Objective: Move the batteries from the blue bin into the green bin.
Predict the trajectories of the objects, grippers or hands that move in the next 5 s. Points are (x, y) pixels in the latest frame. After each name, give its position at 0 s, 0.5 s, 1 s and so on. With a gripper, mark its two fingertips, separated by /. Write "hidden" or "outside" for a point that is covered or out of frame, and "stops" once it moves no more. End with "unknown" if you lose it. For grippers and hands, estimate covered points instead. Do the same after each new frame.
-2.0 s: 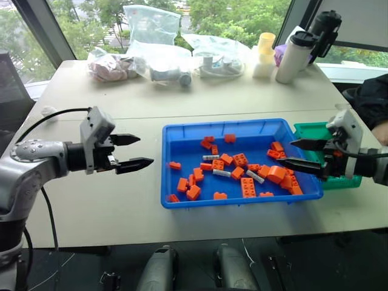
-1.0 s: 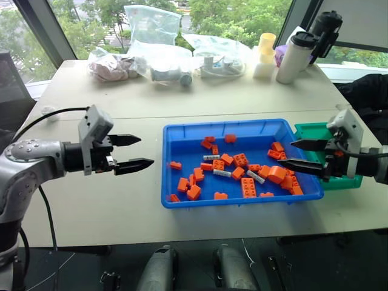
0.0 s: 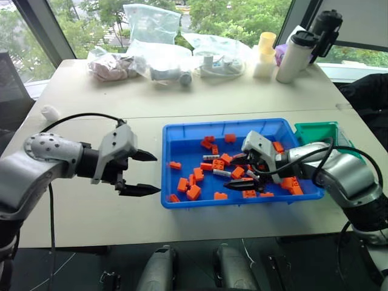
white battery: (211, 157) (211, 157) (211, 155) (209, 154) (206, 154) (205, 154) (205, 154) (205, 154) (204, 153) (239, 138) (315, 117)
white battery: (221, 173) (221, 173) (221, 174) (222, 179) (224, 184) (224, 185) (224, 186) (225, 186) stops
narrow orange brick: (207, 166) (207, 166) (207, 161) (206, 158) (200, 161) (205, 159) (204, 162) (204, 163) (205, 163) (209, 162) (211, 162)
square orange brick: (226, 159) (226, 159) hidden (230, 165) stops
small orange brick: (215, 150) (215, 150) (216, 150) hidden hidden hidden hidden hidden hidden hidden (242, 144)
left gripper: (158, 159)/(161, 190) (160, 154)/(166, 183) (160, 155)/(168, 183) (160, 155)/(168, 183) (159, 155)/(167, 183) (159, 155)/(167, 182) (159, 154)/(167, 181) (160, 154)/(169, 182) (162, 154)/(171, 181) (171, 145)/(181, 173) (190, 130)/(201, 158)
right gripper: (230, 161)/(223, 185) (213, 147)/(203, 168) (210, 146)/(203, 163) (207, 146)/(202, 160) (205, 144)/(196, 162) (212, 140)/(202, 158) (210, 143)/(199, 159) (206, 150)/(193, 163) (201, 149)/(194, 157) (234, 135)/(235, 140) (312, 114)/(310, 116)

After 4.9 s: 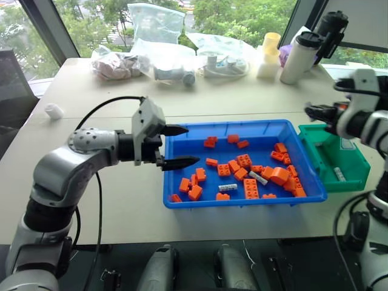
white battery: (310, 110) (334, 146) (324, 159) hidden hidden hidden hidden hidden hidden hidden (324, 159)
white battery: (227, 187) (225, 186) (225, 186) (225, 186) (225, 186) (226, 188) (227, 191) (227, 188) (241, 173) (279, 157) (317, 140)
square orange brick: (224, 170) (220, 169) (220, 169) (220, 169) (220, 173) (215, 174) (209, 174) (209, 174) (208, 173) (206, 171) (204, 169)
square orange brick: (222, 197) (220, 196) (220, 196) (220, 196) (220, 196) (220, 196) (221, 197) (218, 191) (210, 189) (208, 193) (206, 196)
square orange brick: (234, 166) (230, 165) (230, 165) (230, 165) (230, 165) (231, 164) (232, 162) (230, 161) stops
left gripper: (189, 130)/(200, 159) (196, 129)/(205, 156) (177, 135)/(184, 162) (165, 151)/(169, 180) (164, 153)/(169, 183) (164, 153)/(169, 183) (164, 153)/(169, 182) (165, 153)/(169, 181) (171, 148)/(176, 176) (186, 135)/(193, 163) (201, 123)/(209, 149)
right gripper: (307, 108)/(304, 110) (333, 138)/(331, 140) (311, 121)/(288, 133) (241, 159)/(241, 187) (226, 169)/(232, 195) (224, 165)/(229, 189) (226, 158)/(227, 178) (224, 167)/(229, 188) (238, 164)/(241, 183) (279, 152)/(278, 165) (320, 141)/(316, 146)

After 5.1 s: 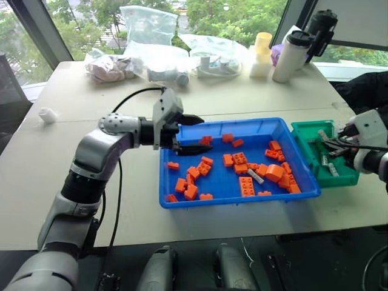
white battery: (255, 176) (256, 177) (258, 177) (258, 177) (257, 177) (257, 177) (258, 170) (254, 164) (243, 154) (237, 152) (238, 152)
square orange brick: (261, 170) (263, 171) (265, 172) (263, 171) (263, 170) (267, 168) (267, 168) (265, 163) (263, 158) (268, 164) (270, 164)
large rounded orange brick: (274, 173) (275, 174) (277, 175) (277, 175) (277, 175) hidden (285, 179) stops
left gripper: (204, 121)/(213, 147) (199, 126)/(206, 154) (189, 135)/(195, 164) (188, 136)/(195, 164) (187, 136)/(194, 164) (187, 136)/(194, 164) (187, 136)/(195, 164) (187, 135)/(194, 164) (187, 137)/(195, 165) (184, 139)/(191, 167) (181, 139)/(187, 168)
right gripper: (328, 138)/(323, 142) (311, 142)/(303, 150) (278, 150)/(265, 164) (268, 171)/(258, 184) (263, 166)/(255, 181) (266, 166)/(255, 179) (262, 169)/(257, 173) (260, 161)/(254, 169) (257, 143)/(244, 157) (249, 138)/(234, 148) (237, 146)/(229, 151)

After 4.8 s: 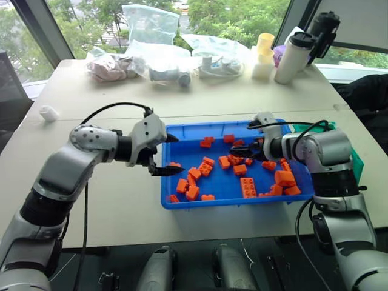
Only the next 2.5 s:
white battery: (238, 152) hidden (242, 151) (323, 133) (324, 160) (326, 162)
left gripper: (179, 140)/(185, 169) (183, 138)/(191, 166) (183, 138)/(191, 167) (213, 119)/(221, 147) (215, 126)/(223, 153) (166, 124)/(177, 149)
right gripper: (238, 145)/(229, 151) (234, 148)/(229, 152) (239, 145)/(236, 149) (320, 127)/(317, 129) (323, 138)/(316, 140) (321, 118)/(299, 126)

